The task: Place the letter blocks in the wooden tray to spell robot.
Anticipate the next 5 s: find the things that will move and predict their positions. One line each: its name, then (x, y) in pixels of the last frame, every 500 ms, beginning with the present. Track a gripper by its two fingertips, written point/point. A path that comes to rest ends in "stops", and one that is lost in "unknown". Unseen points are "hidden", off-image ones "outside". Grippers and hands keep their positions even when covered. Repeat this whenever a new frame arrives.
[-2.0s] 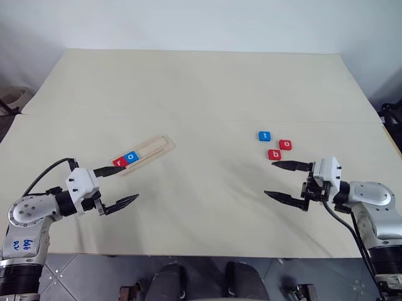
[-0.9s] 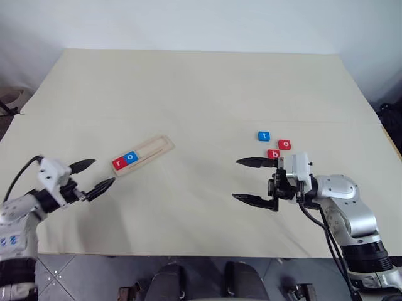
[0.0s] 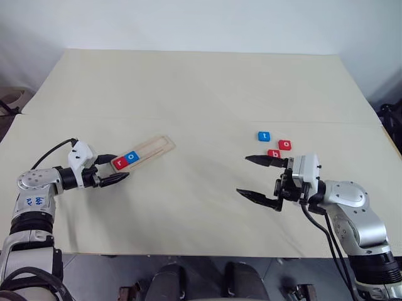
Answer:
wooden tray: (144, 155) (173, 163) (209, 173) (223, 178) (222, 178) (221, 178) (220, 178) (219, 178) stops
red letter r block: (121, 163) (150, 166) (185, 171) (198, 174) (197, 174) (196, 174) (196, 174) (195, 174) stops
blue letter o block: (132, 157) (161, 163) (197, 171) (211, 175) (210, 175) (209, 175) (208, 175) (207, 175) stops
left gripper: (117, 156)/(130, 173) (148, 158)/(156, 178) (186, 162)/(188, 184) (194, 163)/(194, 187) (177, 160)/(181, 186) (160, 157)/(167, 185) (159, 156)/(168, 183) (160, 156)/(170, 183) (161, 157)/(171, 185) (163, 157)/(173, 186) (166, 156)/(177, 185)
right gripper: (245, 157)/(236, 189) (265, 169)/(254, 200) (288, 183)/(275, 212) (302, 183)/(285, 209) (315, 170)/(294, 190) (328, 156)/(302, 170) (312, 150)/(284, 158) (301, 147)/(274, 150) (286, 152)/(259, 152) (280, 153)/(263, 152) (282, 157)/(267, 156)

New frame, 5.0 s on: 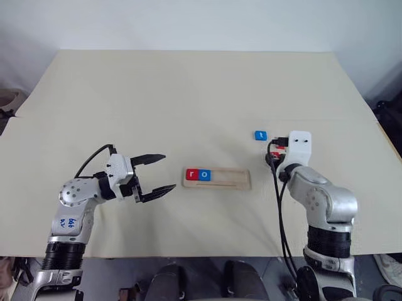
red letter b block: (274, 157) (281, 180) (280, 182) (279, 181) (283, 181) (236, 170) (219, 172) stops
left gripper: (166, 156)/(177, 185) (169, 158)/(178, 187) (170, 160)/(177, 190) (176, 168)/(179, 200) (178, 169)/(180, 202) (175, 167)/(179, 199) (174, 168)/(180, 199) (173, 167)/(180, 199) (175, 166)/(182, 198) stops
right gripper: (282, 157)/(267, 156) (290, 177)/(272, 177) (292, 166)/(268, 174) (284, 174)/(282, 197) (276, 176)/(277, 187) (229, 164)/(229, 176) (212, 166)/(214, 179) (212, 162)/(211, 186) (220, 168)/(219, 181) (227, 174)/(227, 176) (222, 179)/(222, 181)

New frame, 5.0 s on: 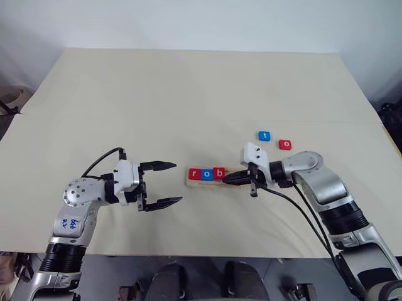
red letter o block: (285, 145) (285, 145) (285, 145) (286, 145) (283, 144) (284, 144) (286, 145) (285, 144) (285, 144) (288, 154) (283, 179)
left gripper: (177, 165)/(183, 198) (178, 165)/(184, 197) (178, 165)/(184, 197) (177, 163)/(184, 194) (178, 157)/(185, 187) (179, 156)/(186, 187) (181, 158)/(188, 188) (183, 157)/(190, 187) (185, 155)/(192, 186) (185, 157)/(192, 187) (188, 157)/(195, 187)
right gripper: (222, 179)/(222, 181) (218, 165)/(218, 167) (227, 167)/(226, 171) (279, 165)/(269, 176) (328, 175)/(302, 187) (310, 145)/(284, 155) (305, 142)/(279, 148) (301, 139)/(274, 144) (292, 145)/(274, 145) (297, 154)/(282, 154) (293, 179)/(273, 177)

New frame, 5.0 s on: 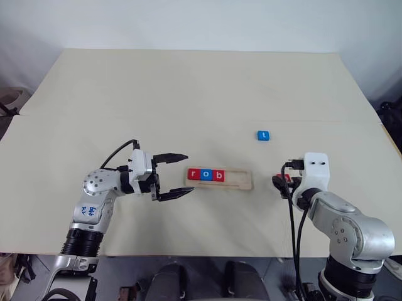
red letter o block: (283, 179) (285, 181) (285, 180) (278, 177) (244, 170) (229, 175) (231, 176) (230, 176) (231, 176) stops
left gripper: (188, 157)/(195, 187) (184, 157)/(191, 187) (180, 158)/(187, 189) (179, 160)/(186, 191) (180, 158)/(188, 189) (181, 156)/(188, 187) stops
right gripper: (293, 179)/(273, 177) (294, 163)/(278, 180) (282, 166)/(280, 187) (271, 170)/(271, 182) (237, 164)/(236, 176) (223, 168)/(222, 182) (226, 164)/(225, 183) (229, 161)/(229, 179) (222, 170)/(222, 172) (230, 171)/(230, 174) (239, 173)/(239, 175)

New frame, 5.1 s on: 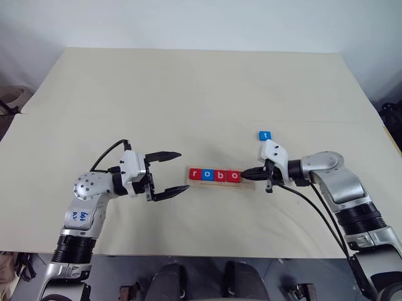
blue letter t block: (265, 136) (265, 136) (264, 136) (264, 136) (270, 144) (278, 156) (286, 167) (284, 176) (283, 178) (276, 177) (258, 173)
right gripper: (241, 173)/(241, 176) (257, 166)/(250, 172) (280, 157)/(265, 166) (303, 147)/(280, 161) (293, 148)/(273, 156) (294, 158)/(276, 162) (295, 168)/(280, 167) (291, 171)/(281, 180) (287, 163)/(283, 184) (276, 162)/(275, 184) (259, 165)/(258, 180)

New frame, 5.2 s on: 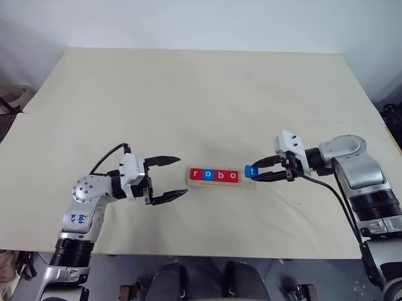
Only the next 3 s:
blue letter t block: (251, 171) (247, 174) (245, 176) stops
left gripper: (181, 159)/(188, 190) (181, 159)/(189, 190) (181, 160)/(189, 190) (181, 158)/(189, 189) (181, 157)/(190, 188) (172, 161)/(181, 192) (152, 162)/(161, 190)
right gripper: (252, 166)/(251, 178) (250, 168)/(249, 181) (250, 170)/(250, 182) (249, 177)/(248, 183) (246, 179)/(246, 183) (259, 173)/(258, 183) (281, 172)/(275, 196)

